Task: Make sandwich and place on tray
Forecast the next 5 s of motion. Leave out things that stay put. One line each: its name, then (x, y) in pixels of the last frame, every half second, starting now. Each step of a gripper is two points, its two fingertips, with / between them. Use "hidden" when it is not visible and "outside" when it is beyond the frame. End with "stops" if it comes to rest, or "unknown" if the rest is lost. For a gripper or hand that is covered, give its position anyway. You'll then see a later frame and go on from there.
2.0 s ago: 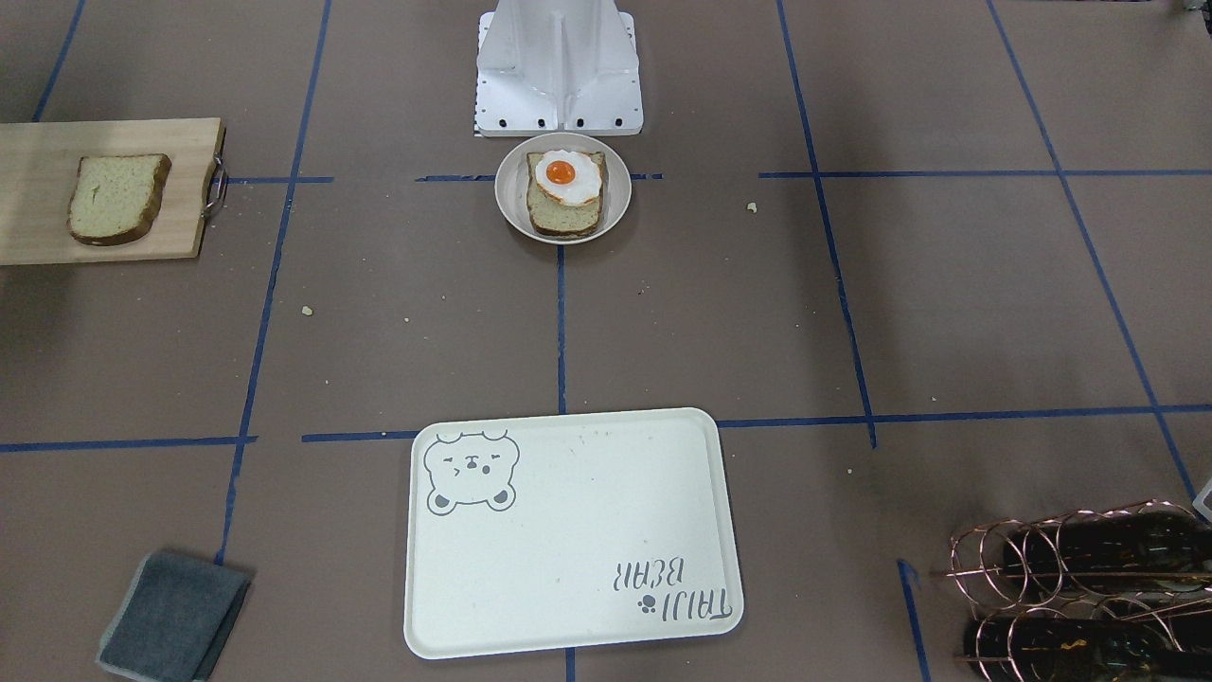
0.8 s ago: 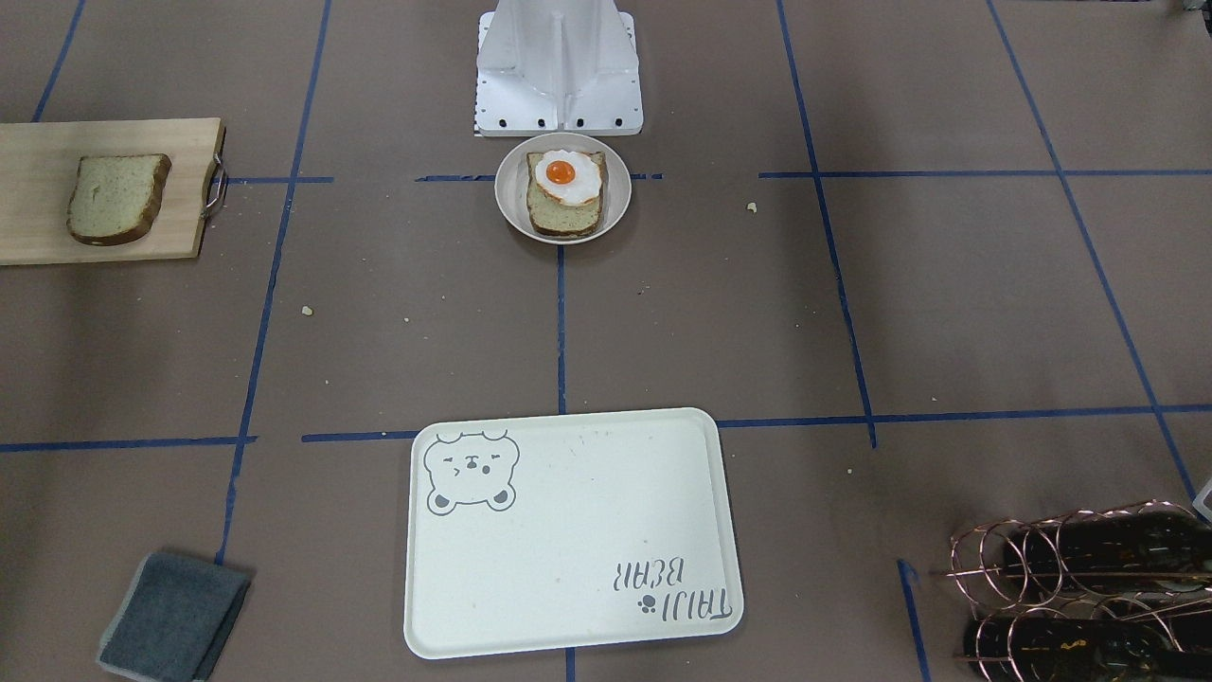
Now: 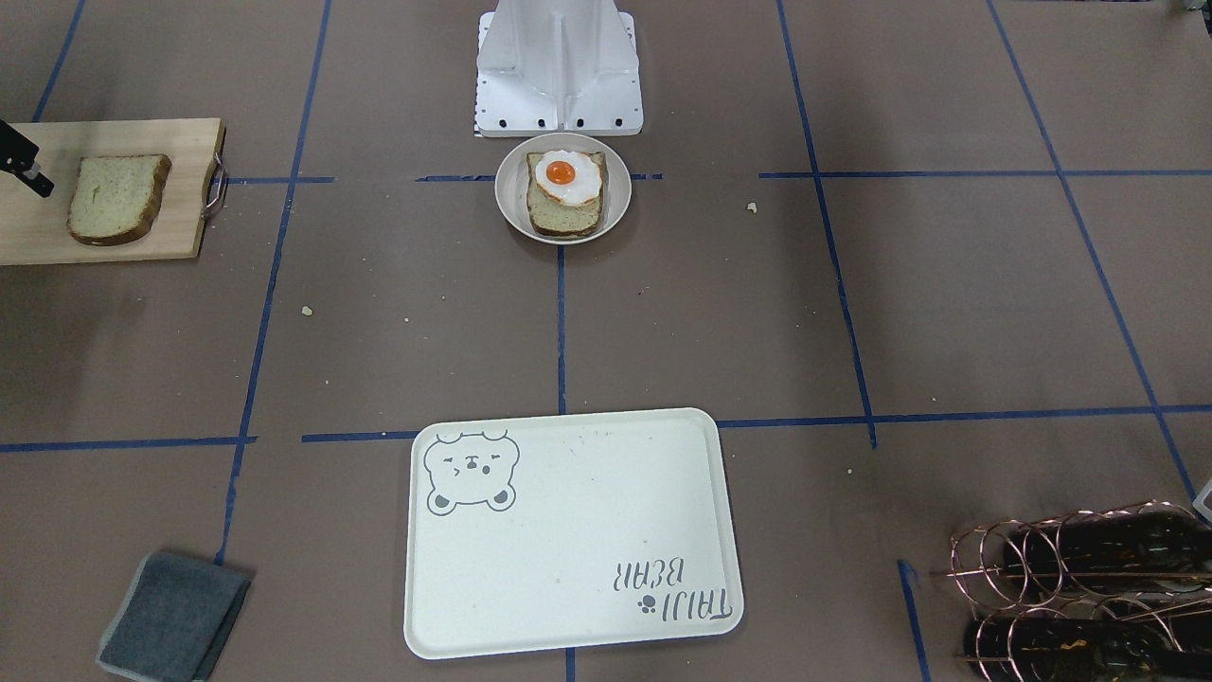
plain bread slice: (117, 197) (117, 197) (117, 197) (118, 197) (121, 196) (123, 196) (162, 192) (262, 183) (361, 175) (452, 170) (517, 173)
robot's right gripper: (49, 194)/outside (84, 206)/(30, 219) (92, 200)/(46, 210) (92, 202)/(57, 210) (91, 203)/(66, 209) (89, 205)/(81, 207) (99, 200)/(93, 202) (148, 172)/(144, 174) (284, 179)/(281, 181) (446, 175)/(442, 177) (533, 163)/(529, 164)

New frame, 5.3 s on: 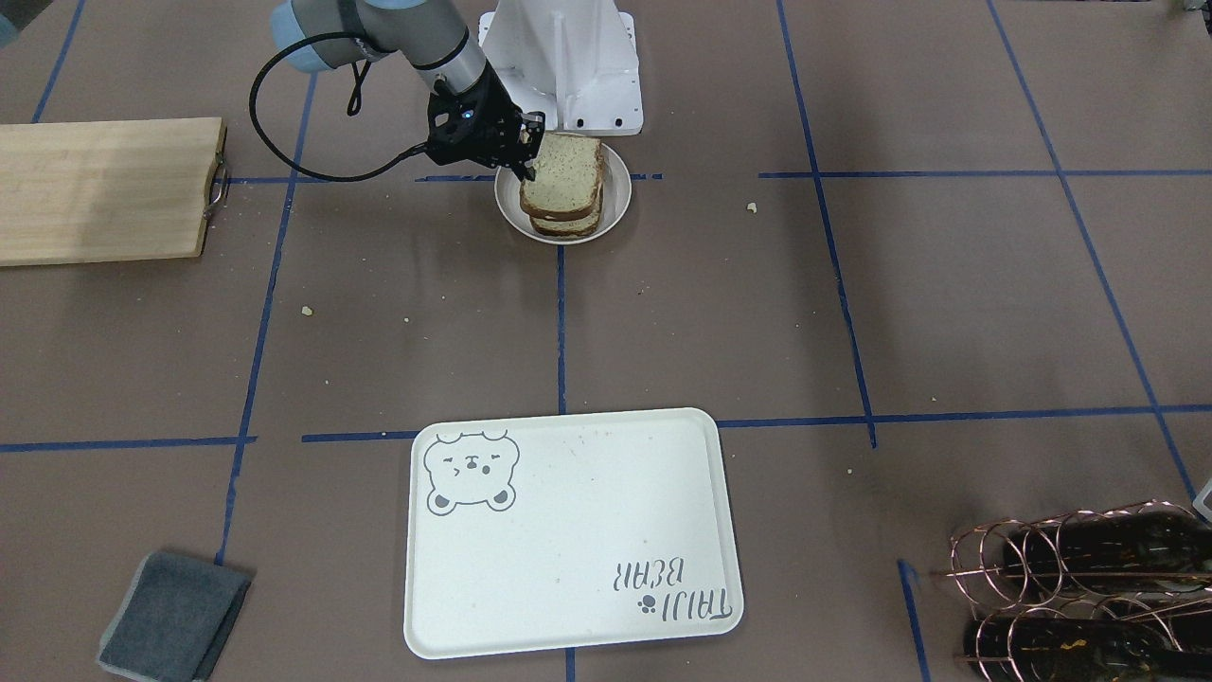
robot's left gripper: outside outside outside outside outside/(1136, 193) (955, 265)/(888, 225) (765, 235)/(705, 209) (693, 207)/(644, 192) (657, 203)/(619, 192) (648, 206)/(617, 197) (633, 197)/(613, 192)
robot's right gripper: (531, 178)/(527, 179) (534, 182)/(517, 186) (513, 177)/(449, 186) (369, 236)/(293, 253) (46, 263)/outside outside outside stops

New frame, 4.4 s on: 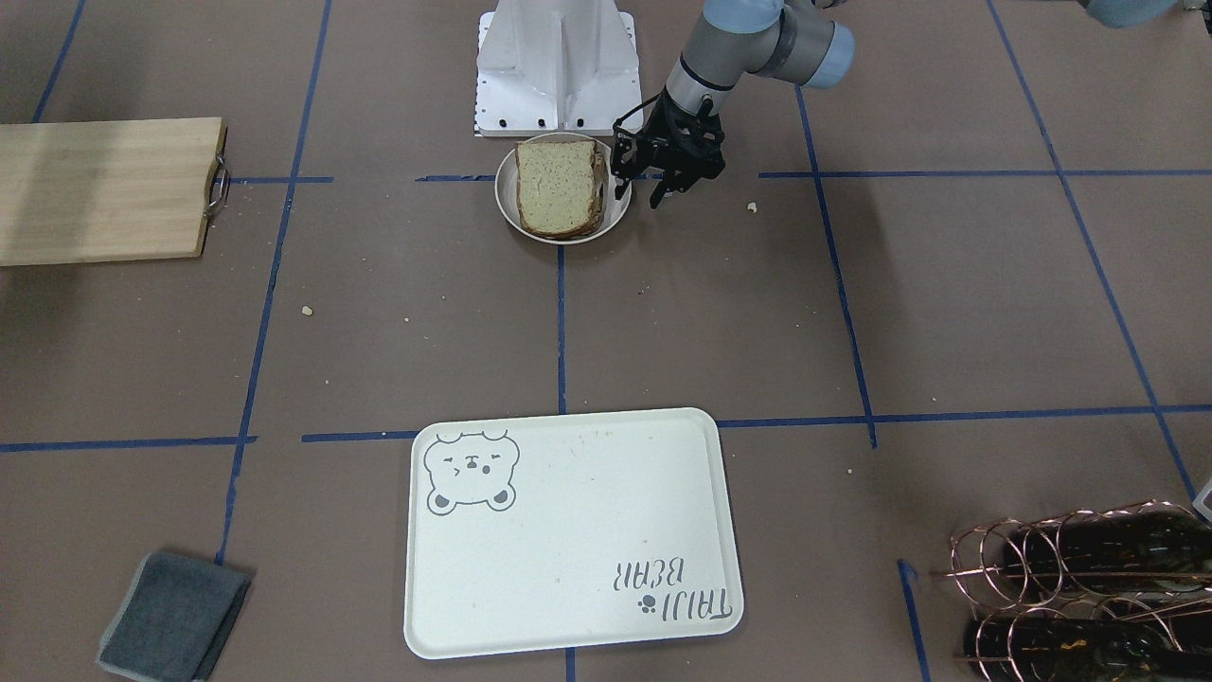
plain bread slice: (557, 188) (557, 188) (557, 187) (546, 181) (539, 218) (539, 343) (539, 459) (547, 492) (555, 521) stops
round white plate: (562, 189) (562, 189) (562, 189) (554, 185) (550, 223) (554, 345) (557, 459) (561, 488) (564, 513) stops
bread slice with fried egg: (564, 191) (564, 191) (564, 191) (557, 187) (553, 226) (555, 351) (557, 467) (561, 494) (564, 519) stops
robot's left gripper: (650, 206)/(617, 198) (635, 199)/(613, 193) (627, 192)/(614, 188) (619, 186)/(617, 186) (618, 200)/(615, 200) (630, 309)/(627, 308) (646, 456)/(643, 455) (651, 506)/(648, 506) (672, 509)/(632, 502) (778, 448)/(703, 426) (920, 347)/(842, 316)

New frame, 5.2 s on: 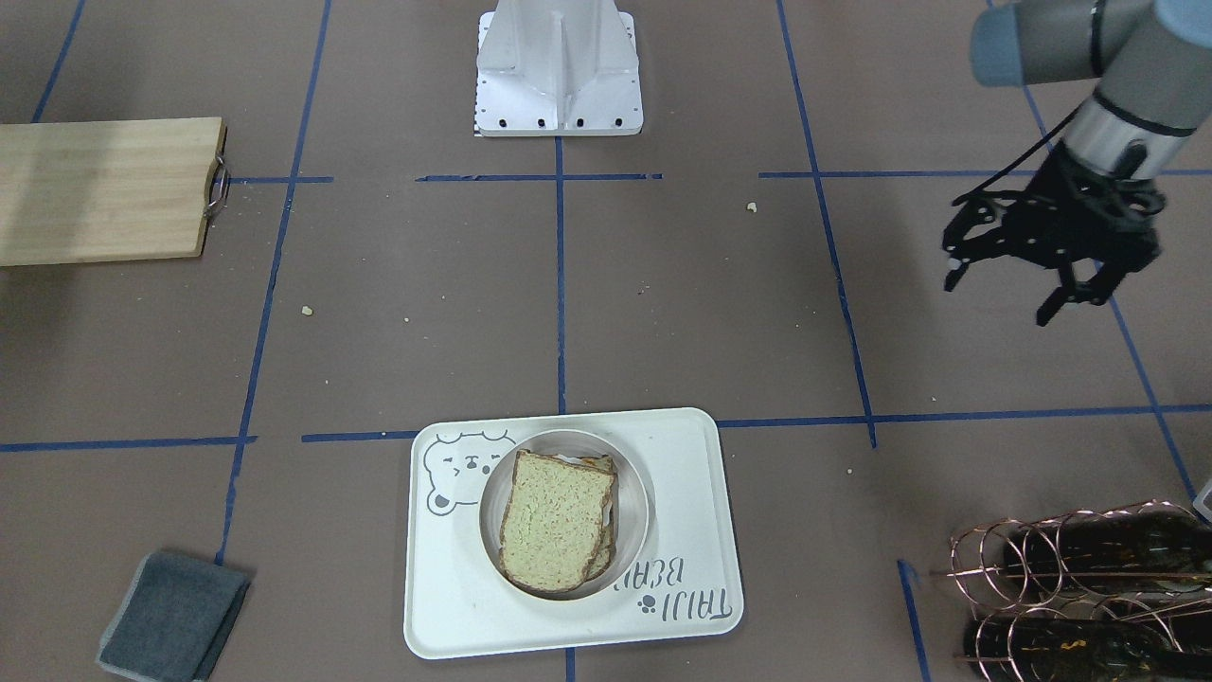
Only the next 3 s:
robot's left gripper: (1031, 319)/(949, 288) outside/(1155, 219) outside outside stops

